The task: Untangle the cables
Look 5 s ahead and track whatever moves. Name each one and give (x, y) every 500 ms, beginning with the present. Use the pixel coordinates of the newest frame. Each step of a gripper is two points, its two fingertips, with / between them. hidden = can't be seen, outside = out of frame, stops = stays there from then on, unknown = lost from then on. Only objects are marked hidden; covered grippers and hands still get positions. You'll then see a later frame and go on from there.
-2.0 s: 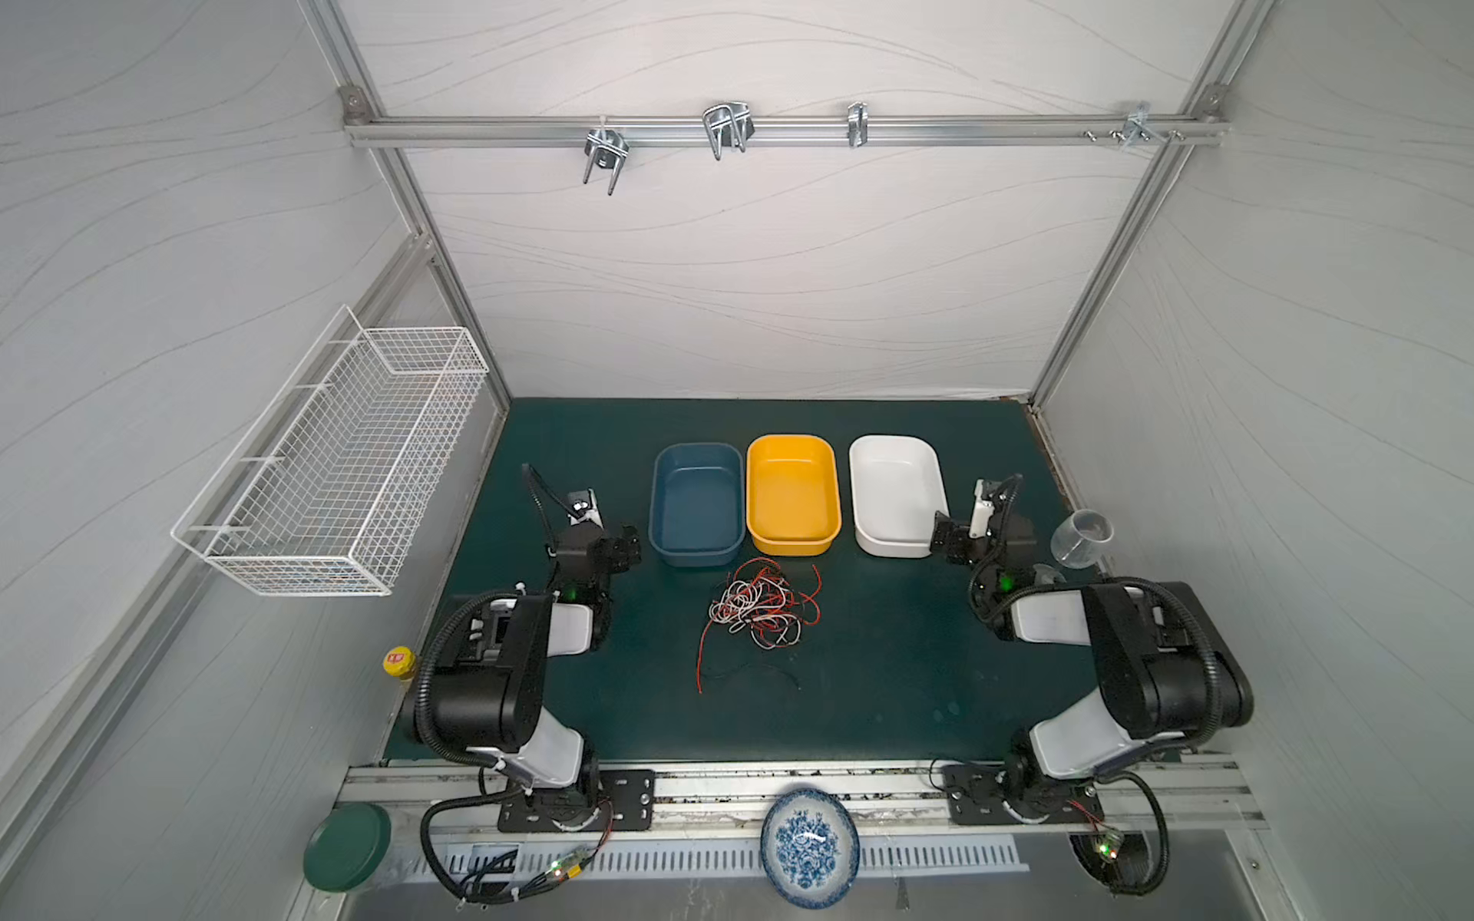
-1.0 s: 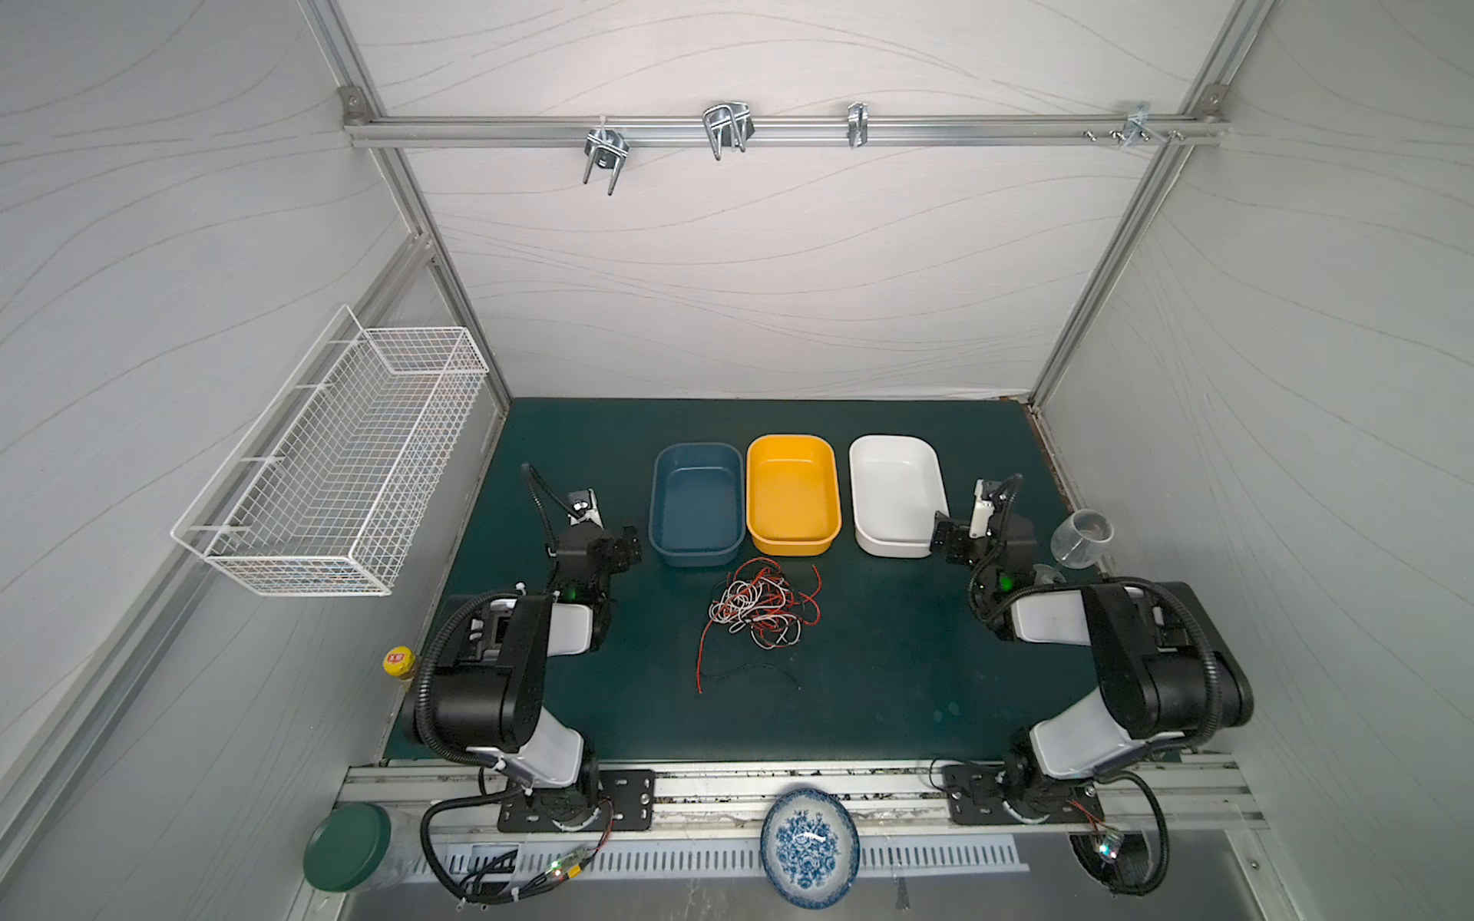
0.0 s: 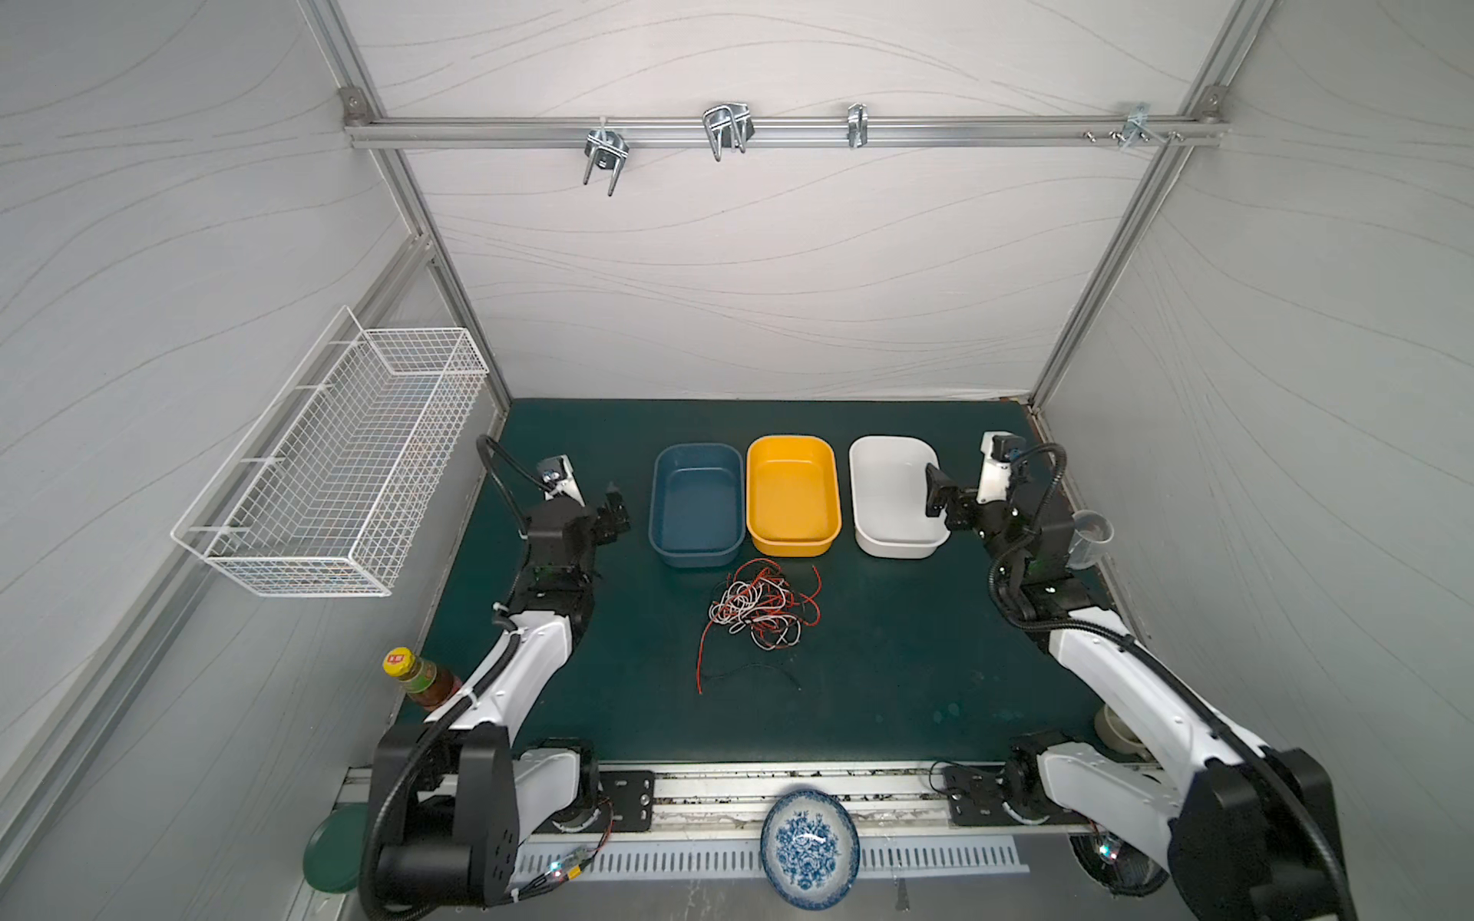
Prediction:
red cable: (765, 608) (765, 608) (765, 608) (765, 608) (765, 608) (765, 608) (765, 608) (767, 608) (775, 607) (788, 606) (800, 611)
left gripper: (620, 490)/(603, 486) (629, 488)/(606, 477) (654, 545)/(638, 525) (697, 595)/(693, 569) (723, 619)/(724, 592) (741, 618)/(743, 590) (748, 616)/(751, 592) (748, 613)/(751, 597) stops
right gripper: (928, 500)/(930, 465) (933, 509)/(926, 470) (867, 565)/(856, 533) (824, 621)/(818, 594) (821, 619)/(817, 594) (814, 614)/(811, 591) (810, 612)/(808, 592) (809, 610)/(808, 600) (823, 609)/(823, 602) (845, 605)/(845, 598) (850, 594)/(850, 587)

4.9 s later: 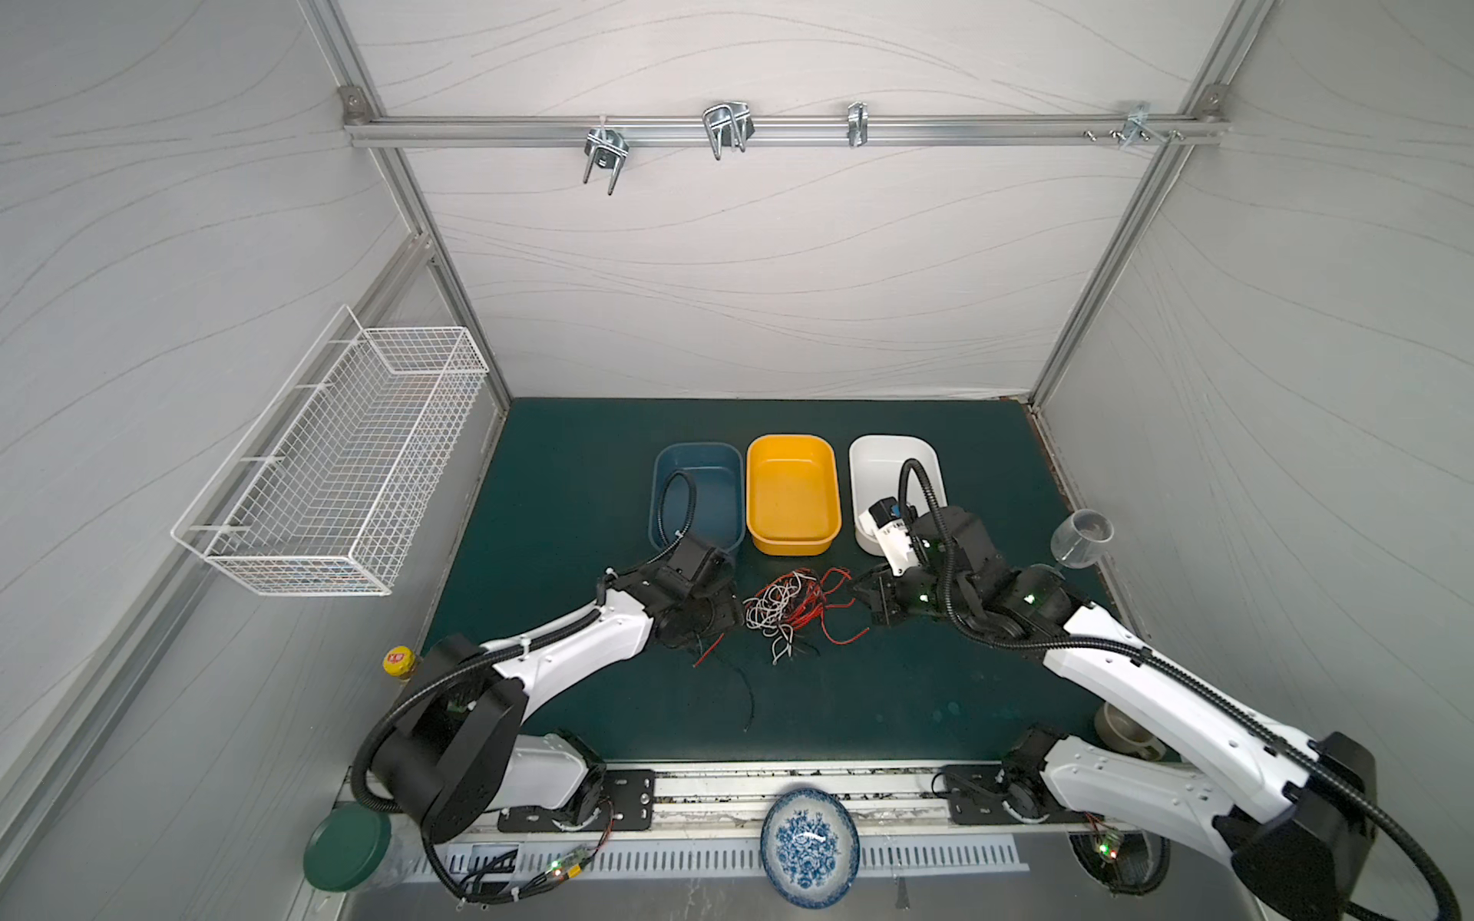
white cable: (776, 612) (787, 632) (791, 638) (792, 640) (792, 640) (790, 638) (788, 636) (791, 633) (795, 633) (784, 630) (778, 626)
black cable: (765, 601) (771, 605) (775, 609) (776, 610) (776, 610) (776, 608) (772, 602) (770, 575) (772, 546) (776, 518) (775, 504)
left gripper: (742, 617)/(742, 608) (759, 613)/(757, 588) (786, 635)/(785, 603) (793, 643)/(793, 608) (789, 635)/(789, 606) (780, 620)/(780, 609) (771, 606)/(771, 599) (767, 565)/(767, 558) (762, 513)/(762, 506) (769, 468)/(769, 461) (768, 449)/(765, 442)
right gripper: (852, 594)/(852, 587) (839, 594)/(839, 587) (830, 600)/(830, 594) (823, 607)/(823, 600) (820, 610)/(820, 603) (825, 614)/(825, 607) (854, 610)/(854, 603) (865, 611)/(865, 603) (860, 614)/(859, 600) (854, 617)/(849, 594) (821, 632)/(816, 610)

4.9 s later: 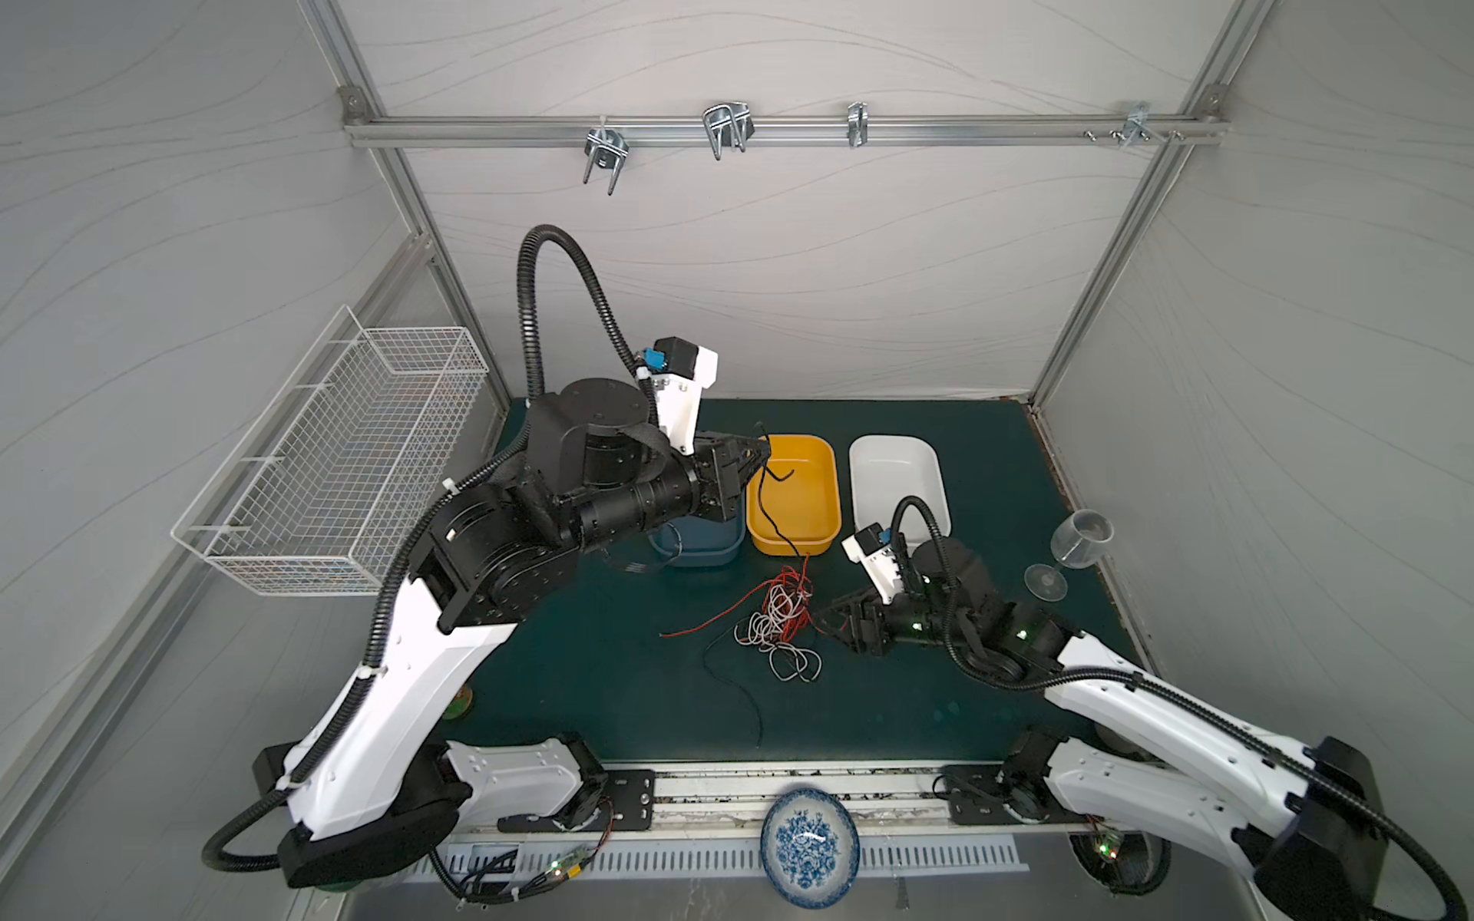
white cable: (778, 626) (777, 625) (776, 624) (776, 624) (776, 624) (787, 622) (800, 621) stops
black cable: (776, 507) (770, 495) (764, 484) (749, 487) (742, 494) (712, 492) (674, 488) (664, 490) (751, 482) (795, 460) (845, 458)
left gripper: (769, 451)/(767, 444) (761, 438)/(759, 431) (753, 424)/(750, 417) (727, 421)/(725, 414) (717, 434)/(715, 427) (689, 435)/(687, 428) (656, 432)/(654, 425) (649, 431)/(647, 424) (723, 420)/(720, 413) (820, 378)/(818, 371) (881, 372)/(879, 365)
right gripper: (822, 633)/(818, 610) (815, 628)/(811, 607) (808, 623)/(805, 604) (817, 612)/(815, 596) (803, 618)/(803, 603) (815, 619)/(815, 605) (835, 618)/(835, 604) (844, 614)/(843, 599) (869, 603)/(863, 572) (919, 621)/(909, 577) (945, 644)/(932, 592)

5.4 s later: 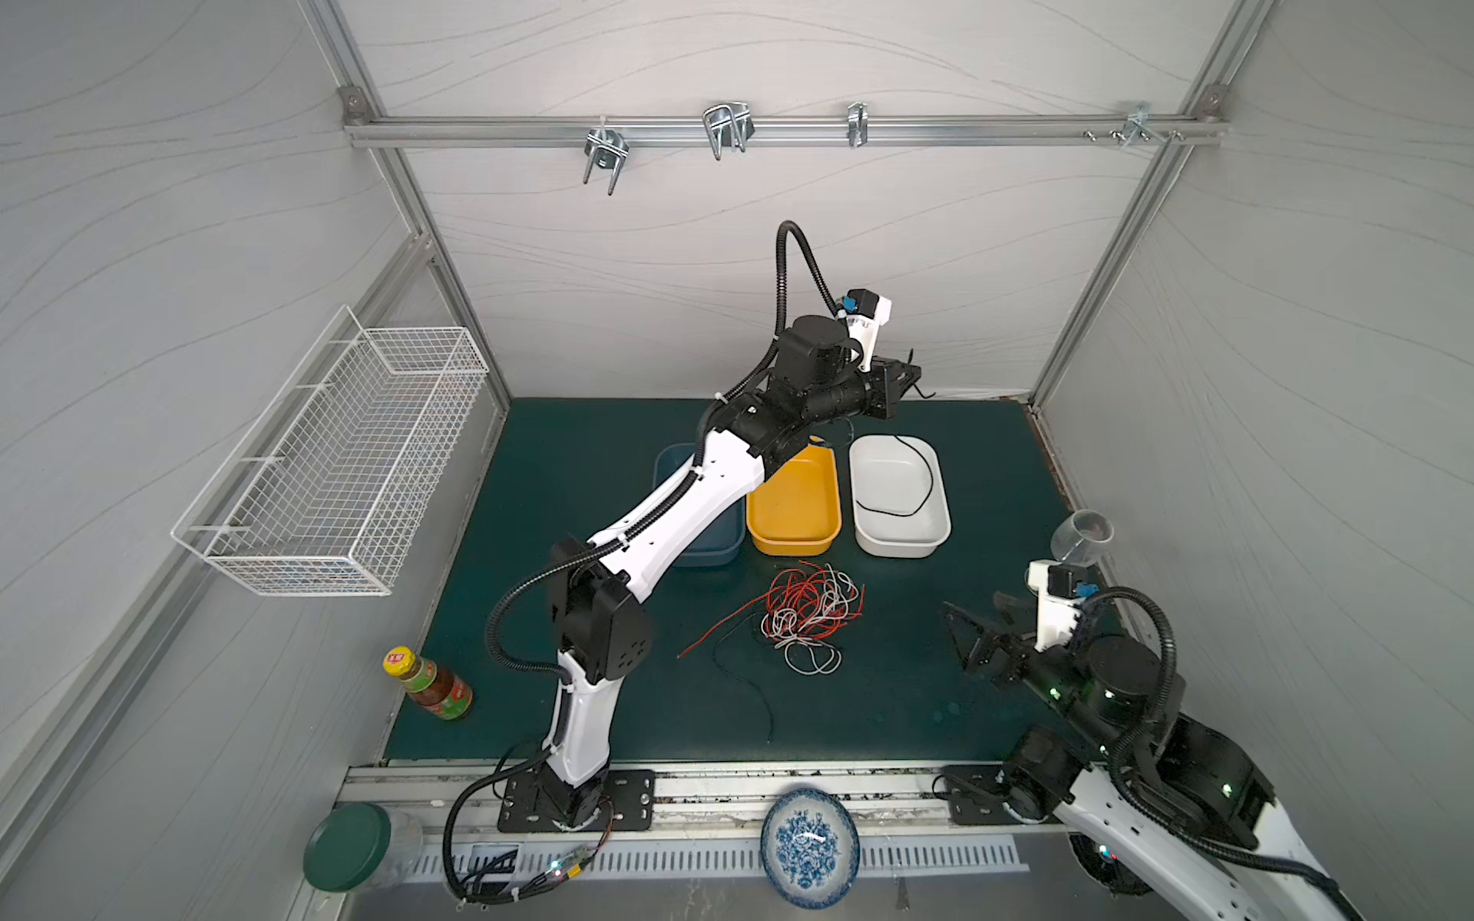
black cable: (889, 460) (891, 481) (894, 505) stops
left gripper: (921, 375)/(919, 368) (906, 428)/(905, 421) (898, 472)/(898, 465) (908, 492)/(909, 484) (924, 495)/(926, 486) (921, 511)/(930, 486) (895, 500)/(903, 471) (813, 525)/(818, 493) (756, 614)/(758, 580) (768, 636)/(768, 604) (777, 639)/(778, 608)
right gripper: (960, 661)/(944, 603) (954, 664)/(938, 609) (950, 662)/(933, 607) (948, 661)/(930, 606) (947, 661)/(928, 608) (944, 661)/(926, 608) (932, 657)/(913, 605) (900, 652)/(882, 608) (855, 637)/(847, 605) (840, 638)/(833, 609) (825, 654)/(819, 626)

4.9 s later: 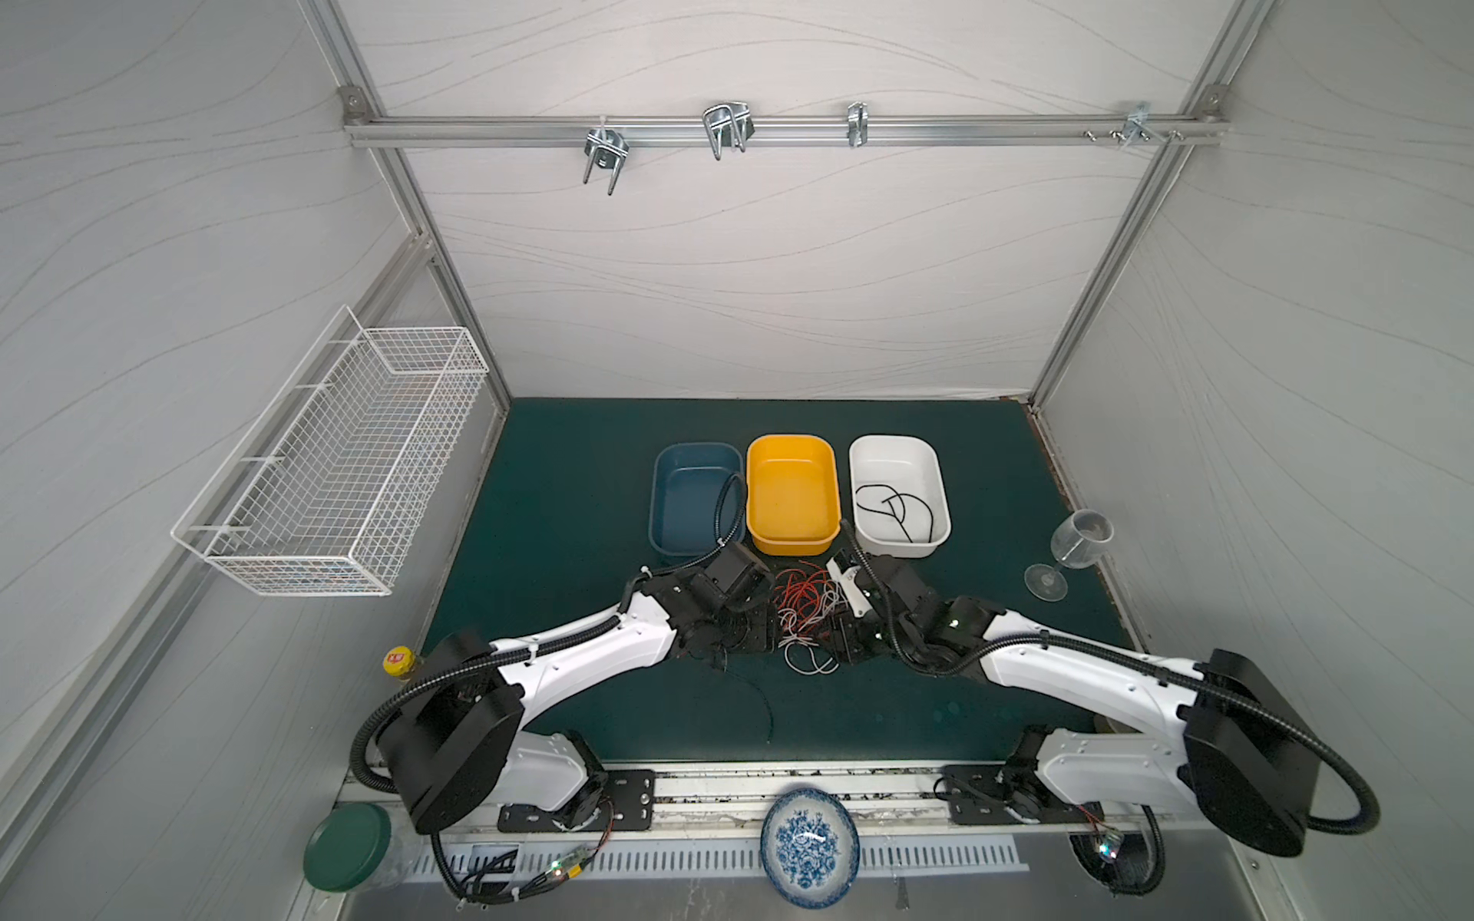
left gripper: (778, 638)/(778, 606) (773, 643)/(776, 613) (767, 647)/(771, 617) (765, 645)/(767, 618) (768, 648)/(770, 622) (770, 650)/(773, 626) (771, 652)/(773, 629) (770, 654)/(770, 631) stops

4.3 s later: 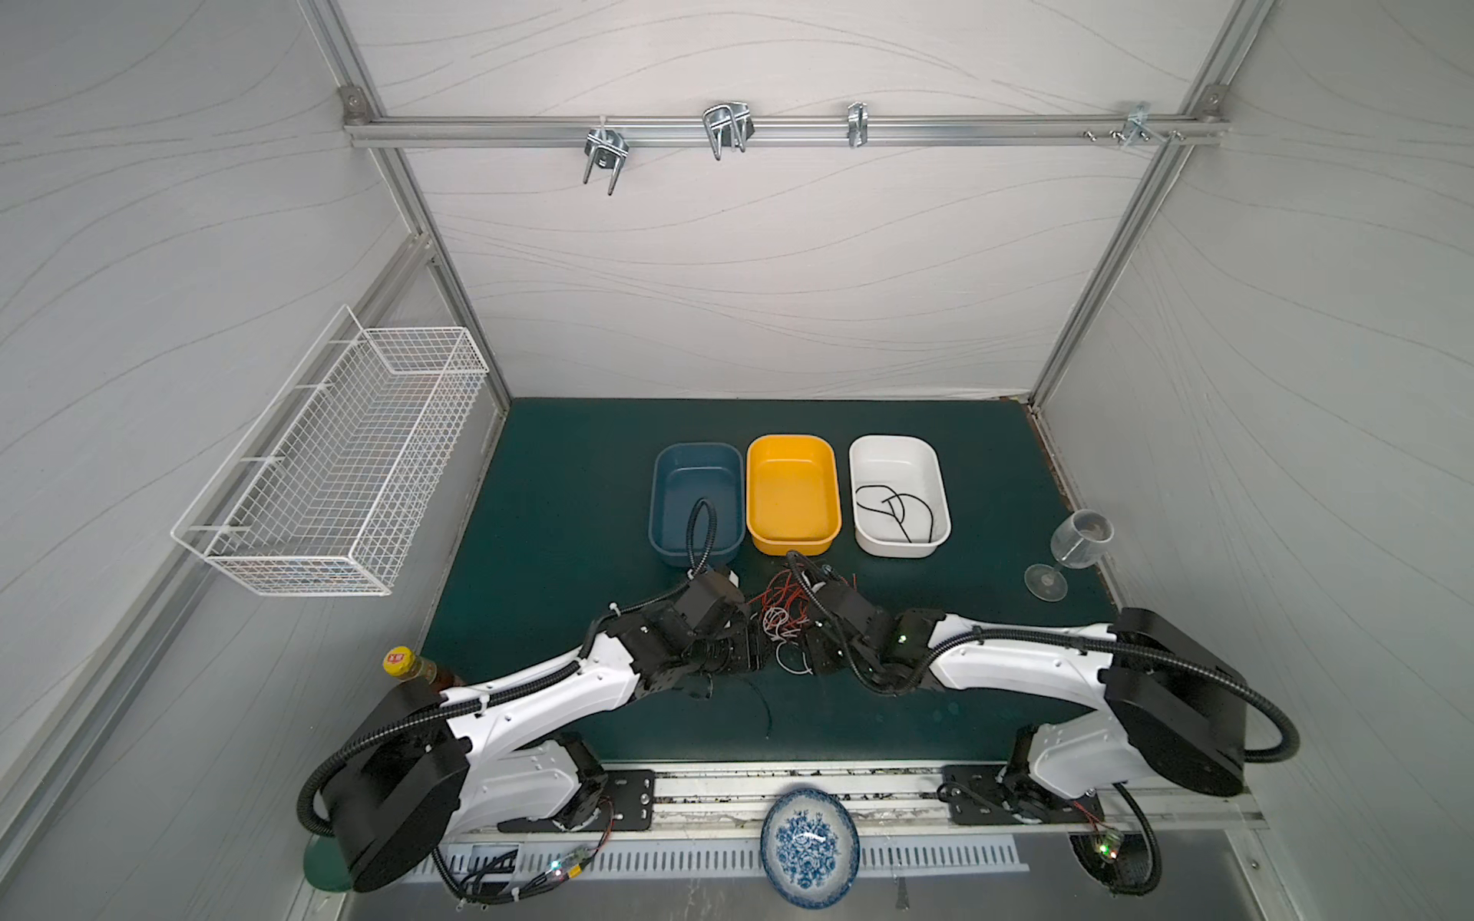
red cable: (785, 608) (786, 608) (787, 608) (790, 609) (798, 614) (808, 613) (809, 623) (807, 654) (809, 652) (814, 655) (821, 663)
white cable: (790, 624) (788, 626) (787, 627) (784, 627) (783, 626) (796, 621) (808, 614) (834, 625) (838, 629) (839, 636) (836, 648)
black cable: (790, 603) (790, 603) (790, 603) (790, 601) (788, 586) (795, 553) (846, 502) (895, 475) (923, 454) (928, 449) (899, 467)
left gripper: (762, 659)/(762, 635) (761, 659)/(761, 636) (759, 659)/(759, 637) (760, 659)/(760, 638) (772, 649)/(772, 632) (785, 645)/(785, 631) (786, 647)/(786, 633) (788, 646)/(788, 632) (788, 641)/(788, 627) (796, 634)/(795, 621) (816, 625)/(814, 612)
right gripper: (797, 654)/(792, 631) (798, 649)/(795, 631) (800, 644)/(797, 631) (801, 633)/(799, 625) (787, 588)/(786, 581) (801, 543)/(801, 536) (854, 477)/(856, 470) (909, 435)/(911, 428) (951, 402)/(953, 394) (959, 393)/(961, 384) (915, 420)/(917, 413)

